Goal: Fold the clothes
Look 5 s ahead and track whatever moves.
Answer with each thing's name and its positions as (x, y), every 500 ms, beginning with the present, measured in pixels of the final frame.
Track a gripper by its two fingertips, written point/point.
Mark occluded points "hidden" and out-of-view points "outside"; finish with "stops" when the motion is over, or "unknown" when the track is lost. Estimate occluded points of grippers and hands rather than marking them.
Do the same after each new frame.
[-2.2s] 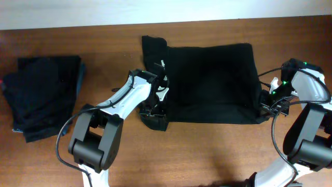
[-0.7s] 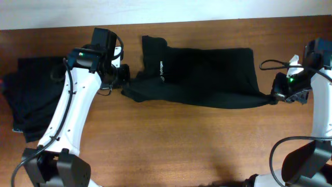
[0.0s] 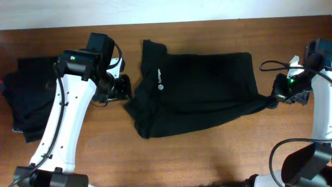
black T-shirt: (197, 89) (197, 90) (197, 90) (197, 90) (197, 87) (196, 75) (197, 74) (182, 87) (179, 77) (171, 56) (174, 51)
robot's left gripper: (118, 98)/(132, 96) (135, 92)/(148, 91) (153, 114)/(163, 115) (162, 119)/(170, 120) (162, 118)/(162, 118) (134, 57)/(134, 57) (126, 35)/(126, 35) (70, 30)/(70, 30) (98, 11)/(98, 11) outside (105, 36)/(105, 36)
robot's right gripper: (274, 98)/(274, 98) (274, 98)/(274, 98) (274, 98)/(274, 98) (274, 98)/(274, 98) (274, 98)/(274, 98) (272, 97)/(272, 97) (286, 80)/(287, 80) (308, 67)/(309, 67) (272, 46)/(272, 46) (257, 16)/(258, 16) (259, 48)/(259, 47)

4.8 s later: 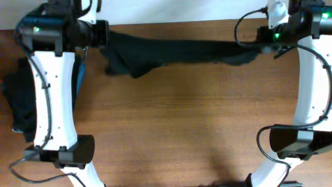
black T-shirt: (174, 52) (174, 48) (169, 79) (174, 69) (179, 59) (185, 82) (190, 88) (192, 91) stops
robot's left gripper: (103, 34)/(103, 34) (88, 19)/(88, 19) (70, 22)/(70, 22) outside (118, 46)/(118, 46) (133, 111)/(133, 111) (149, 127)/(150, 128) (145, 121)/(151, 122) (140, 109)/(149, 113) (143, 119)/(143, 119) (150, 127)/(150, 127)
robot's right gripper: (258, 45)/(259, 45) (278, 32)/(278, 32) (285, 34)/(285, 34) (255, 18)/(255, 18) (257, 58)/(257, 58) (247, 108)/(247, 108) (255, 120)/(257, 120) (259, 120)/(265, 121) stops

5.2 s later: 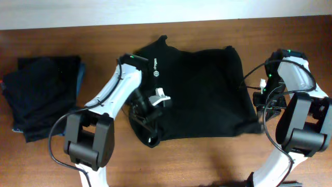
black T-shirt: (192, 92) (191, 94) (190, 97) (190, 97) (190, 97) (187, 98) (186, 98) (190, 99) (195, 101) stops
robot's left gripper: (156, 131)/(156, 131) (158, 153)/(158, 153) (143, 138)/(150, 141) (129, 83)/(135, 83) (130, 95)/(135, 95) (126, 115)/(129, 115) (121, 119)/(124, 119) stops
robot's right gripper: (258, 120)/(265, 121) (258, 120)/(265, 121) (255, 117)/(262, 118) (239, 98)/(244, 99) (234, 108)/(240, 109) (235, 107)/(243, 107) (236, 106)/(247, 108) (251, 101)/(265, 108) (249, 60)/(256, 60) (236, 67)/(237, 68) (242, 53)/(243, 53)

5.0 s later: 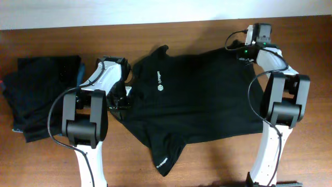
black T-shirt: (194, 99) (196, 96) (196, 97) (195, 97) (195, 97) (195, 95) (193, 92) (192, 90) stops
robot's left gripper: (121, 118)/(124, 118) (121, 116)/(126, 116) (121, 89)/(126, 89) (130, 47)/(141, 46) (150, 60)/(159, 60) (150, 57)/(159, 57) (144, 50)/(153, 51) (135, 46)/(144, 46) (123, 47)/(134, 45) (116, 46)/(127, 45) (112, 49)/(123, 50)
robot's right gripper: (242, 53)/(243, 53) (243, 48)/(259, 52) (253, 40)/(276, 46) (229, 72)/(245, 73) (222, 88)/(237, 88) (221, 90)/(236, 90) (220, 95)/(235, 95) (220, 96)/(235, 96) (220, 96)/(235, 96) (219, 96)/(236, 97) (253, 88)/(278, 94)

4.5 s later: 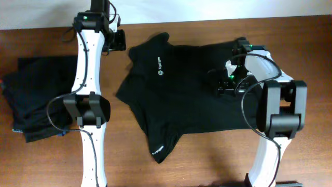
robot's left gripper: (116, 46)/(127, 45) (112, 49)/(123, 50) (106, 74)/(118, 75) (122, 111)/(133, 113) (143, 145)/(155, 148) (146, 146)/(159, 148) (151, 147)/(158, 147) (146, 144)/(155, 144) (148, 144)/(159, 142) (153, 144)/(153, 144) (153, 129)/(153, 129)
robot's right gripper: (219, 96)/(236, 97) (253, 88)/(278, 94) (254, 102)/(279, 110) (251, 118)/(277, 127) (251, 116)/(276, 127) (251, 116)/(276, 127) (251, 117)/(276, 128) (251, 118)/(276, 129) (251, 118)/(276, 129) (252, 114)/(277, 125) (254, 110)/(278, 120)

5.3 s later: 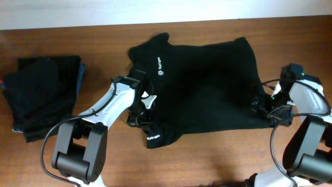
black T-shirt: (193, 88) (193, 88) (193, 88) (195, 86) (195, 82) (195, 78) stops
robot's left gripper: (153, 129)/(153, 129) (152, 129)/(153, 129) (152, 129)/(152, 129) (150, 126)/(150, 126) (137, 105)/(137, 105) (140, 87)/(140, 87) (137, 81)/(138, 81) (135, 77)/(136, 77) (137, 78)/(138, 79) (141, 88)/(142, 88) (156, 90)/(156, 90)
robot's right gripper: (253, 112)/(276, 123) (261, 116)/(281, 130) (263, 121)/(273, 128) (266, 127)/(266, 127) (271, 118)/(271, 118) (273, 106)/(273, 106) (263, 91)/(263, 92) (267, 90)/(269, 91) (268, 87)/(271, 89) (259, 93)/(271, 99) (254, 94)/(265, 100)

